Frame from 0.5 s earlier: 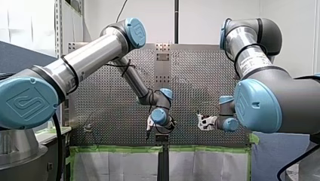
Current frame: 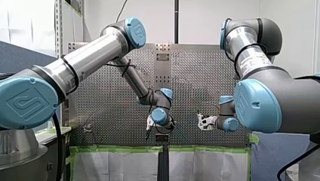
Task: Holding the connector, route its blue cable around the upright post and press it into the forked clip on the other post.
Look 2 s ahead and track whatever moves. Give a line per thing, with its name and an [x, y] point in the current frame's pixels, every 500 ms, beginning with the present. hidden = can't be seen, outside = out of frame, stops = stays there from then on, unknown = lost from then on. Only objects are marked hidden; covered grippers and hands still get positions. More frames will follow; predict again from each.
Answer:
robot's left gripper: [172, 125] [173, 123] [171, 115] [164, 106] [156, 102]

